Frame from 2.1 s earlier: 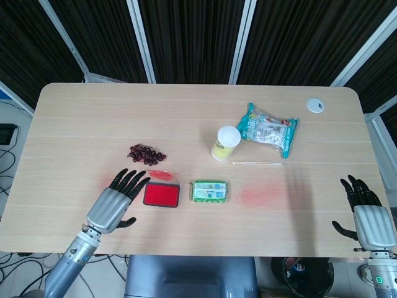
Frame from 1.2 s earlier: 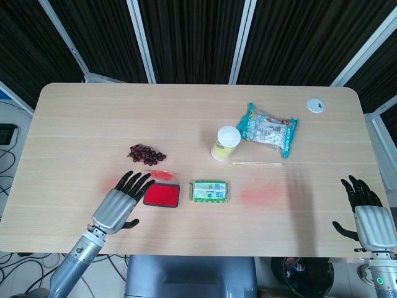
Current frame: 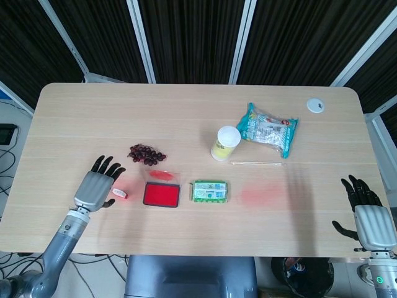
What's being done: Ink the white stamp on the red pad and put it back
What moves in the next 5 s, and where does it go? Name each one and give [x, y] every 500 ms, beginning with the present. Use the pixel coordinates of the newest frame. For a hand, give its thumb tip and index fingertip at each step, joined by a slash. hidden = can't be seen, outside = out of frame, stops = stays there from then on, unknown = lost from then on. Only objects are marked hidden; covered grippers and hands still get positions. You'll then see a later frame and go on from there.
white stamp with red end: [120, 194] [120, 194] [120, 194] [120, 194] [120, 194] [120, 194] [123, 195] [130, 193] [148, 196] [155, 195] [155, 195]
left robot hand: [115, 200]/[125, 169] [112, 198]/[119, 178] [112, 198]/[117, 185] [115, 199]/[119, 188] [120, 199]/[123, 190] [121, 199]/[123, 191] [124, 198]/[125, 192] [132, 197]/[132, 190] [150, 199]/[150, 192] [157, 198]/[158, 192] [157, 198]/[158, 191]

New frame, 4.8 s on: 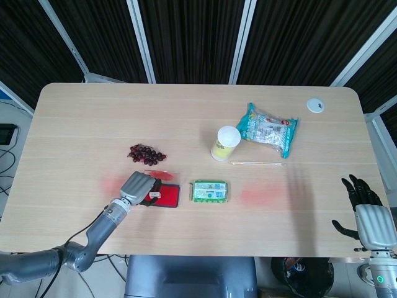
white stamp with red end: [155, 195] [156, 195] [155, 195] [154, 196] [140, 193] [128, 193] [123, 196] stops
left robot hand: [157, 198]/[158, 191] [158, 198]/[158, 191] [157, 198]/[158, 191] [156, 199]/[156, 192] [142, 196]/[142, 189] [130, 196]/[130, 189] [125, 199]/[124, 192] [125, 199]/[124, 192] [124, 199]/[124, 191] [123, 198]/[124, 190] [121, 198]/[126, 186]

